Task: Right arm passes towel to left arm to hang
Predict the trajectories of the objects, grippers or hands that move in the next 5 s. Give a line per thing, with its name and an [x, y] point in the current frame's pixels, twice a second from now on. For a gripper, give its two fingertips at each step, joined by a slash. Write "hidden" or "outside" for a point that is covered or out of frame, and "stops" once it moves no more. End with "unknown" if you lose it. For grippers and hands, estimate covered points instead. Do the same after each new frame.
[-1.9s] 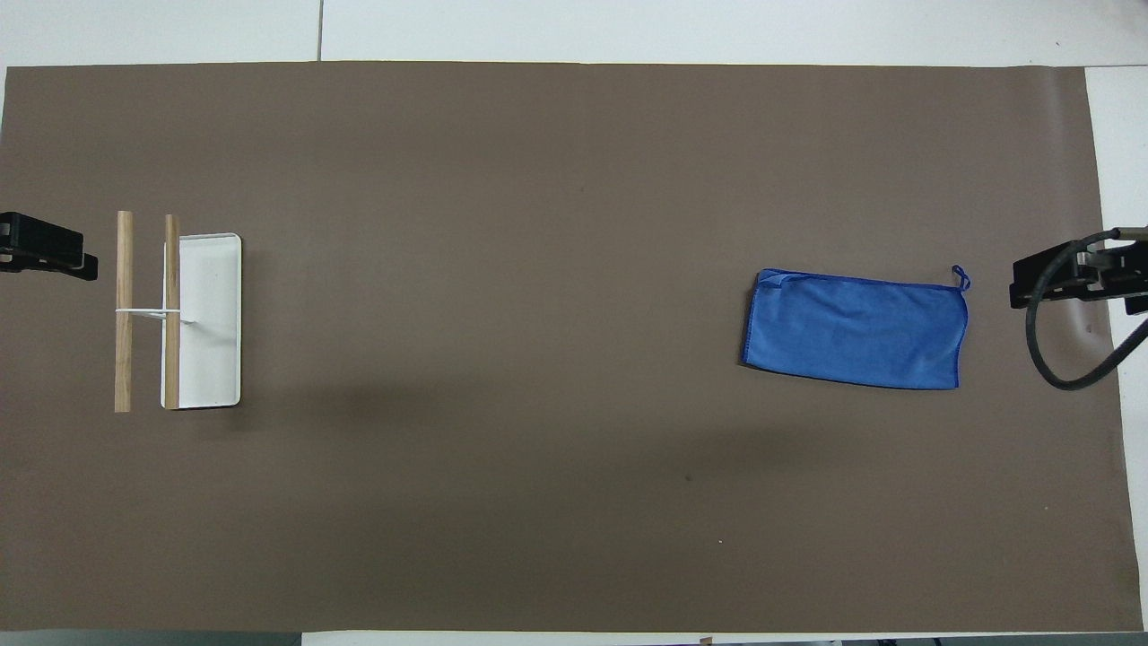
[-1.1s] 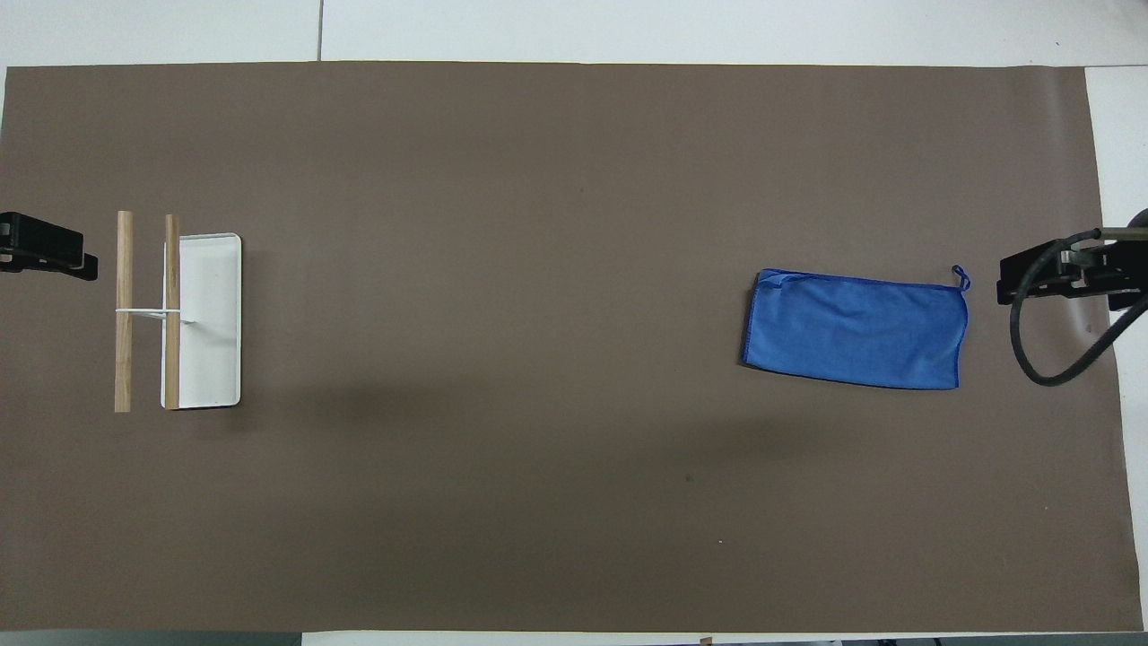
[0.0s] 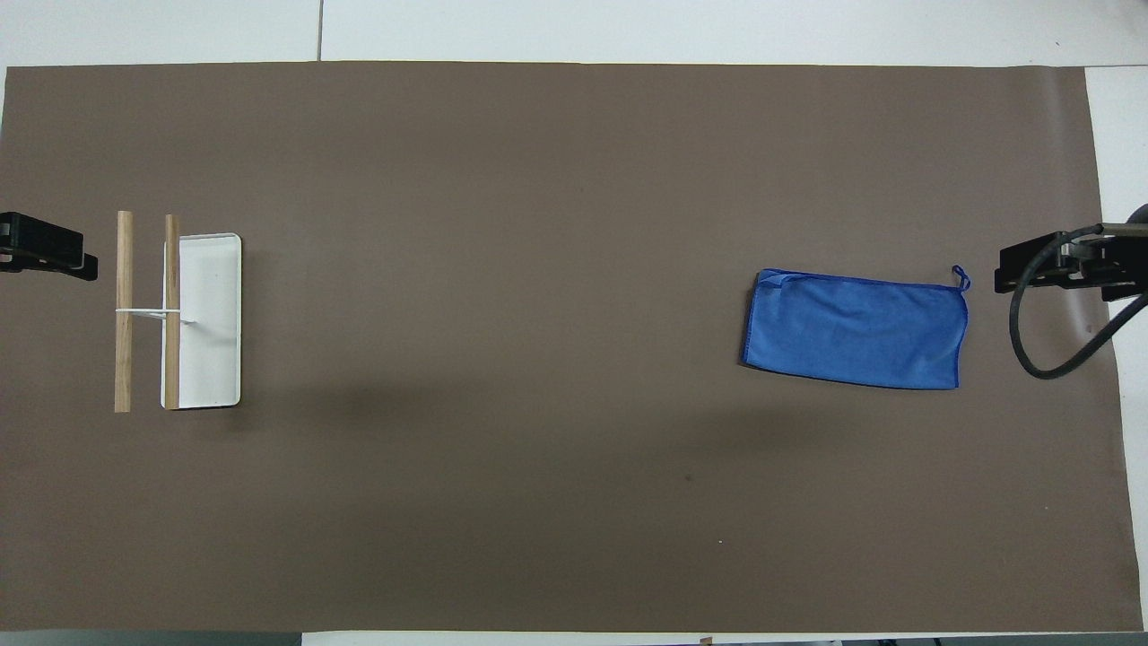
blue towel: [856, 328] [856, 328] [856, 328] [856, 328] [856, 328] [856, 328] [855, 328] [851, 327] [861, 292] [764, 240] [568, 218]
robot's right gripper: [1103, 288]/[1001, 280] [1032, 310]/[945, 303] [970, 301]/[895, 295] [956, 310]/[885, 308] [943, 296]/[876, 296] [920, 302]/[857, 299] [908, 307]/[861, 305] [891, 312]/[888, 312] [902, 272]/[899, 271] [813, 209]/[810, 207] [576, 176]/[573, 172]

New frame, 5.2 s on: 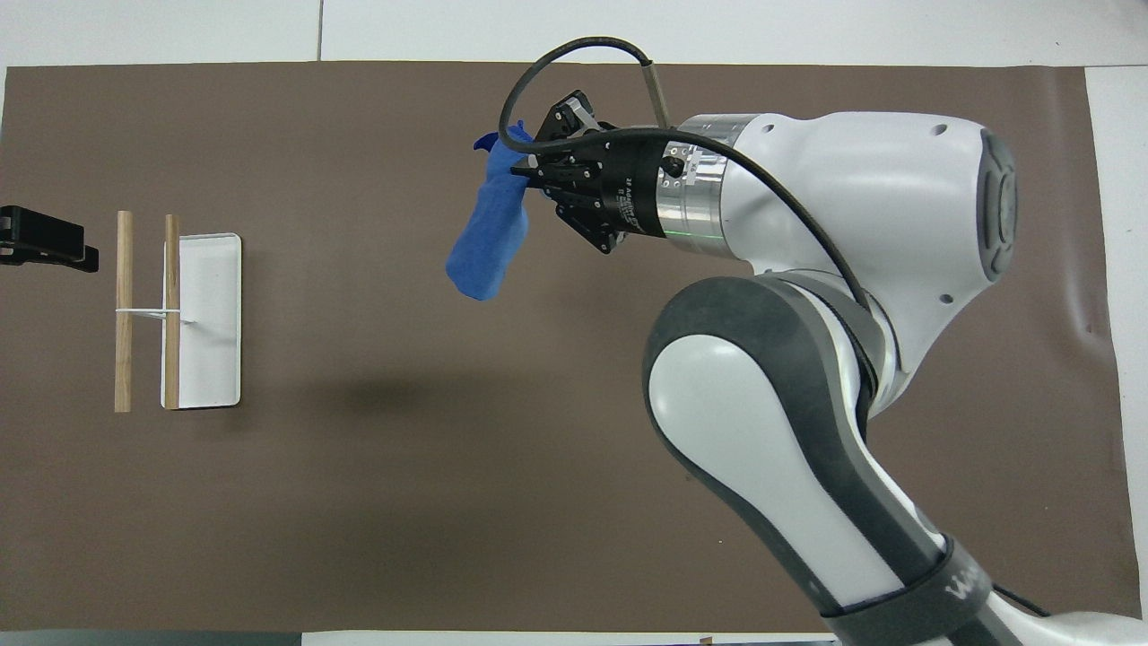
blue towel: [491, 217] [430, 199] [388, 219] [351, 239] [342, 232] [339, 234] [340, 227] [334, 221] [335, 220] [299, 219] [276, 260]
robot's left gripper: [100, 261]/[8, 272] [153, 258]/[74, 274] [221, 258]/[160, 301] [331, 221]/[314, 296] [366, 212]/[377, 290] [362, 189]/[386, 268] [366, 183]/[381, 219] [356, 180]/[357, 183] [333, 172]/[334, 174] [284, 154]/[285, 157] [264, 190]/[263, 192]
robot's right gripper: [517, 172]/[515, 168] [448, 153]/[447, 148] [405, 175]/[405, 170] [359, 195]/[359, 190] [353, 191]/[353, 186] [351, 194]/[350, 189] [351, 194]/[351, 190] [352, 194]/[352, 190] [361, 214]/[353, 175] [501, 229]/[462, 161] [657, 203]/[610, 158]

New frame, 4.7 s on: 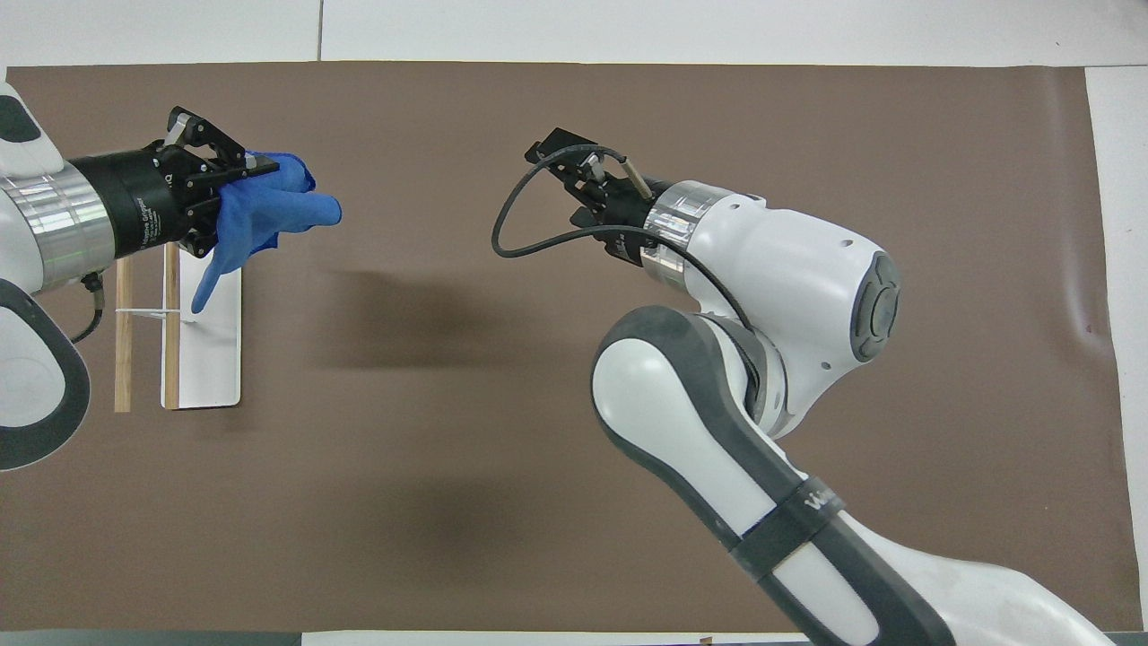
blue towel: [258, 215] [285, 289] [226, 292] [167, 295] [122, 301] [132, 305] [156, 306] [169, 305] stops
robot's left gripper: [276, 162]/[276, 164] [251, 220]/[250, 222] [198, 230]/[197, 232] [108, 251]/[109, 253] [22, 270]/[23, 272] [29, 299]/[30, 301] [32, 304]/[40, 319] outside/[20, 338] [70, 210]/[50, 283] [128, 208]/[60, 253] [136, 237]/[51, 253]
robot's right gripper: [570, 216]/[530, 157] [731, 208]/[674, 178] [896, 243]/[818, 232] [1108, 270]/[997, 261] [1118, 289]/[1008, 282] [1120, 307]/[1011, 303] [1120, 307]/[1011, 303] [1121, 295]/[1011, 291] [1145, 295]/[1035, 290] [1112, 285]/[1003, 286] [1108, 286]/[999, 287]

